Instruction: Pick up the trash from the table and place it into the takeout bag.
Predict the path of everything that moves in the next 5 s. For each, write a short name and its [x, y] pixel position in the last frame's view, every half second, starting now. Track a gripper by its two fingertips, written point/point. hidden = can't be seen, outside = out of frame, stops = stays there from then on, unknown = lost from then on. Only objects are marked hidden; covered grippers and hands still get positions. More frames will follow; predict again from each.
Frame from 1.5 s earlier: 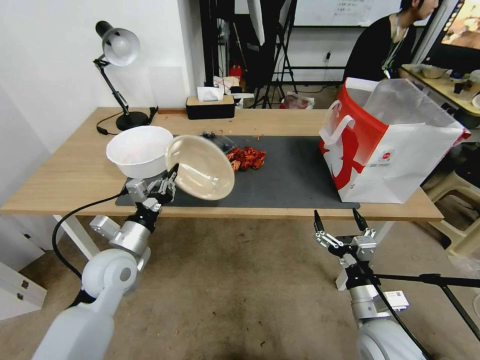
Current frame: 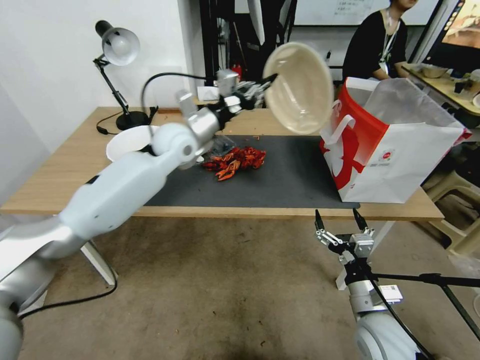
beige bowl: [299, 88] [334, 81] [370, 75] [398, 74] [394, 94] [391, 114] [390, 122] stops
robot's left gripper: [276, 74]/[277, 75] [331, 48]/[332, 48] [364, 33]/[365, 33] [380, 55]/[380, 55] [373, 54]/[390, 59] [322, 55]/[356, 58] [252, 86]/[279, 86] [205, 111]/[231, 114] [182, 136]/[210, 141] [164, 159]/[195, 165] [159, 177]/[192, 184]

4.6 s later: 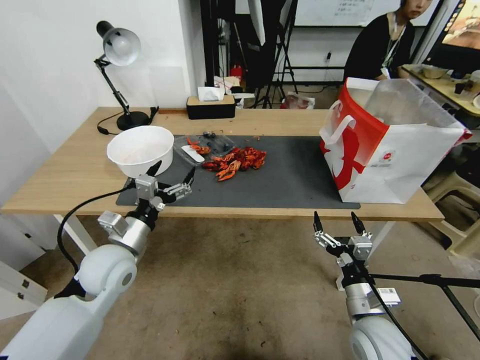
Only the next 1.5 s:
robot's left gripper: [163, 163]/[195, 169] [157, 180]/[190, 187] [153, 190]/[186, 196] [151, 199]/[184, 204]

